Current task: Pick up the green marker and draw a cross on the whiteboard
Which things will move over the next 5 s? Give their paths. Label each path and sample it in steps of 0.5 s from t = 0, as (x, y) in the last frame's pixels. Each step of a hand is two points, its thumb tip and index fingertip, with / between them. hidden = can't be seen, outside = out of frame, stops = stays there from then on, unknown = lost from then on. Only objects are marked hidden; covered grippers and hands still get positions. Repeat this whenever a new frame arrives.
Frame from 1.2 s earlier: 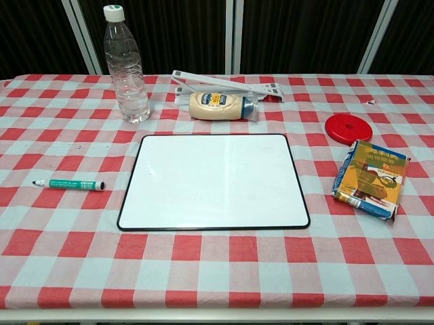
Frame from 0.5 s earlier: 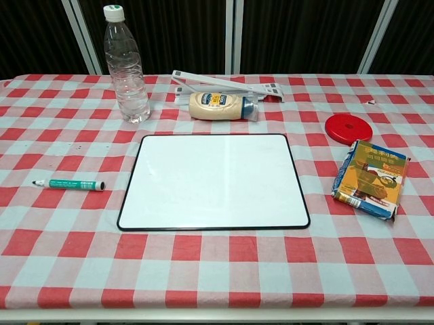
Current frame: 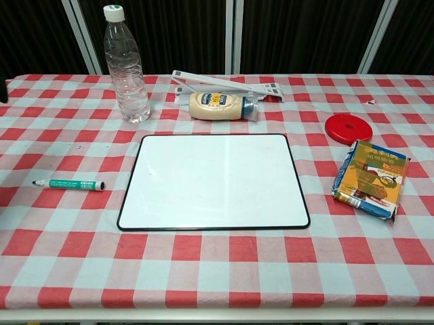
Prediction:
green marker: (69, 184) (69, 184) (69, 184) (69, 184) (68, 185) (67, 186) (105, 151) (160, 150) (177, 163) (196, 168) (202, 160)
five-fingered robot hand: (0, 129)/(5, 102) (62, 171)/(78, 151) (77, 188)/(90, 169) (83, 193)/(93, 176) (85, 192)/(92, 178) (87, 190)/(91, 177) (120, 149)/(120, 137) (170, 147)/(168, 137) (189, 162)/(193, 147) (209, 167)/(213, 154) (216, 158)/(219, 145)

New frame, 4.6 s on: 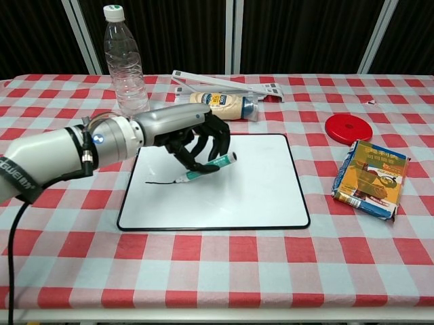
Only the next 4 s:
green marker: (205, 169) (202, 157) (196, 158) (191, 172) (189, 182) (186, 170) (142, 154) (100, 150) (104, 149)
five-fingered robot hand: (219, 168)/(222, 155) (215, 155)/(218, 142) (209, 156)/(212, 142) (205, 171)/(209, 158) (203, 181)/(207, 168) (201, 169)/(204, 155) (157, 155)/(161, 143) (94, 143)/(106, 118) (66, 124)/(88, 77)

